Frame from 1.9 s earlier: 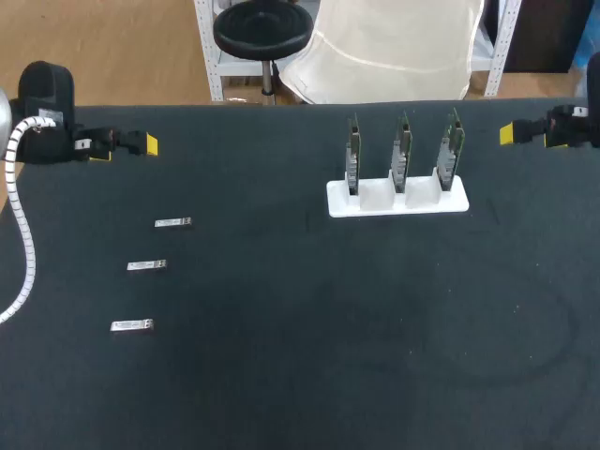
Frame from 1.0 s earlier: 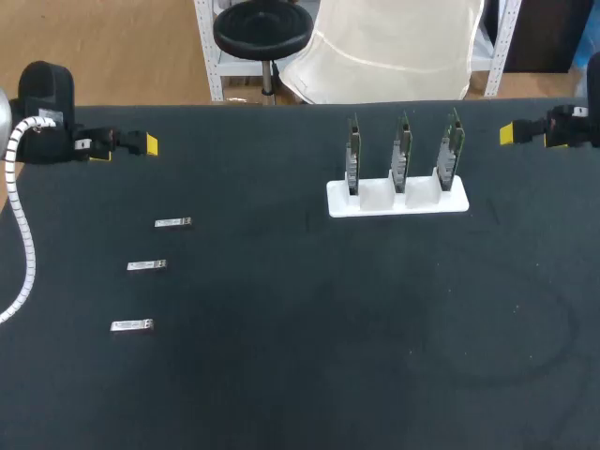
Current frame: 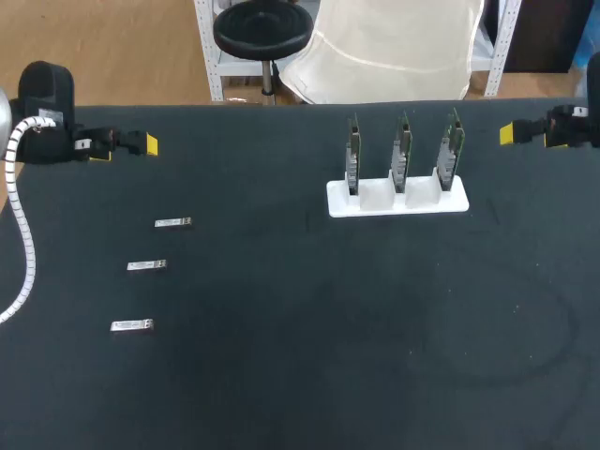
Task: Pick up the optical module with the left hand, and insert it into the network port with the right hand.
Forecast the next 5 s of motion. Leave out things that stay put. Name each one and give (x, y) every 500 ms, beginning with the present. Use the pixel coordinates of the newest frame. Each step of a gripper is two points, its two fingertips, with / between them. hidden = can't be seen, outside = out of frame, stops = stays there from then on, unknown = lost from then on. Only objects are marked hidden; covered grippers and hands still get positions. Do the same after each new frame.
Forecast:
silver optical module: (173, 222) (173, 222) (173, 222) (173, 222) (173, 222) (173, 222) (173, 222) (173, 222) (173, 222) (174, 221) (172, 179)
robot's left gripper: (109, 154)/(153, 149) (102, 144)/(146, 148) (119, 142)/(156, 171) (137, 163)/(153, 205) (155, 183)/(155, 227) (158, 194)/(161, 235) (156, 201)/(162, 239) (157, 208)/(163, 245) (159, 212)/(164, 247) (161, 225)/(162, 232) (162, 196)/(165, 200)

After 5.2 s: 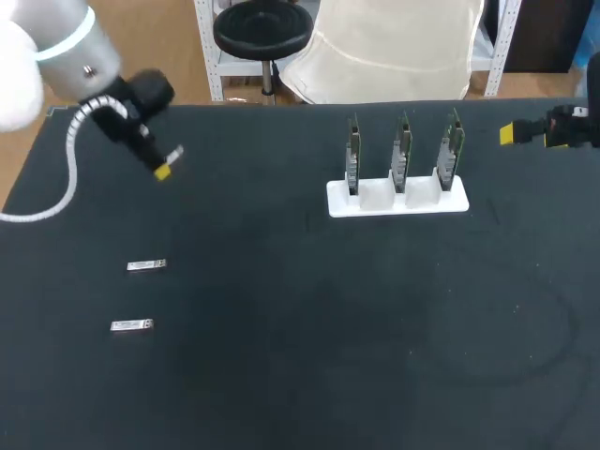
silver optical module: (171, 159) (196, 82) (234, 58) (278, 65) (324, 74) (348, 77) (353, 81) (358, 85) (360, 90) stops
robot's left gripper: (160, 169)/(163, 173) (189, 92)/(193, 94) (228, 72)/(232, 75) (277, 80)/(280, 85) (321, 86)/(323, 91) (346, 90)/(347, 94) (355, 91)/(356, 96) (358, 97)/(359, 101) (360, 101)/(361, 105) stops
robot's right gripper: (504, 139)/(546, 142) (504, 139)/(546, 142) (504, 139)/(546, 142) (505, 139)/(546, 142) (504, 139)/(546, 142) (504, 139)/(546, 142) (504, 139)/(546, 142) (504, 139)/(546, 142) (504, 139)/(546, 142) (504, 139)/(546, 142) (507, 115)/(547, 103)

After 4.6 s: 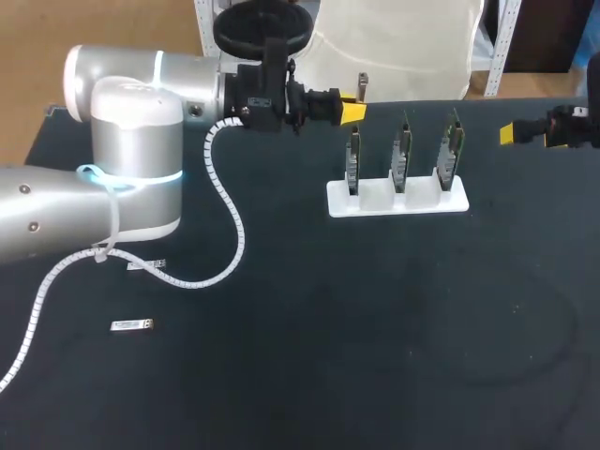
robot's right gripper: (504, 139)/(546, 142) (506, 109)/(544, 93) (471, 97)/(493, 65) (432, 98)/(434, 61) (408, 99)/(400, 69) (397, 94)/(386, 67) (385, 99)/(375, 69) (377, 101)/(367, 71) (367, 93)/(358, 64) (364, 95)/(355, 67) (363, 97)/(355, 68)

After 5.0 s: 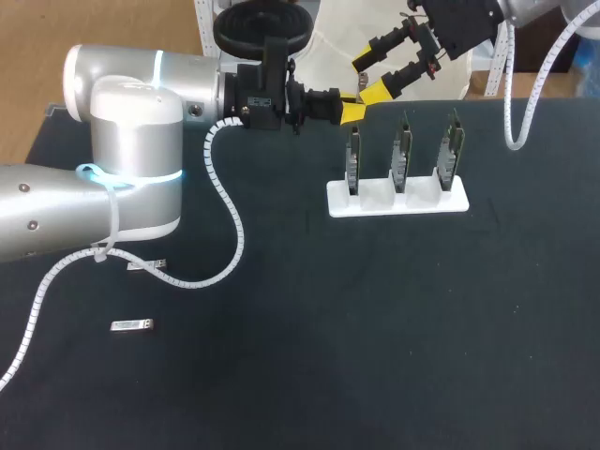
silver optical module: (361, 93) (363, 93) (364, 93) (366, 94) (367, 93) (367, 93) (369, 92) (369, 92) (368, 95) (368, 98) (362, 105)
robot's left gripper: (361, 105)/(363, 109) (361, 105)/(363, 109) (361, 105)/(363, 110) (356, 92)/(365, 121) (333, 101)/(342, 134) (329, 116)/(339, 150) (332, 129)/(340, 162) (335, 135)/(342, 167) stops
robot's right gripper: (363, 97)/(355, 68) (360, 88)/(357, 77) (361, 85)/(360, 81) (364, 85)/(363, 80) (366, 85)/(364, 81) (366, 85)/(365, 80) (368, 83)/(367, 78) (369, 84)/(368, 79) (368, 86)/(367, 81) (367, 89)/(366, 84) (361, 97)/(359, 92)

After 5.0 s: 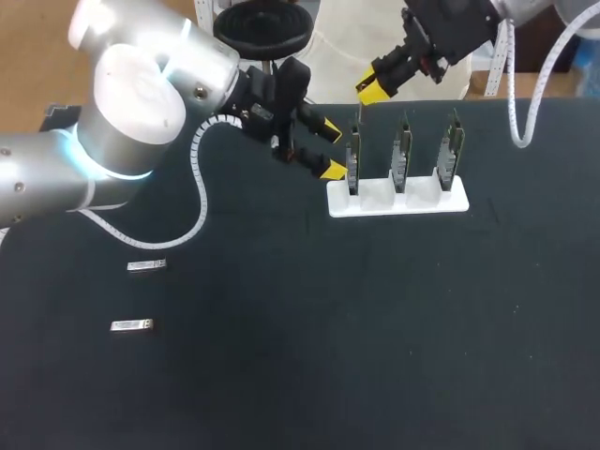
robot's right gripper: (361, 97)/(359, 92) (355, 105)/(353, 99) (353, 101)/(351, 96) (352, 102)/(350, 96) (355, 109)/(354, 104) (354, 104)/(353, 99) stops

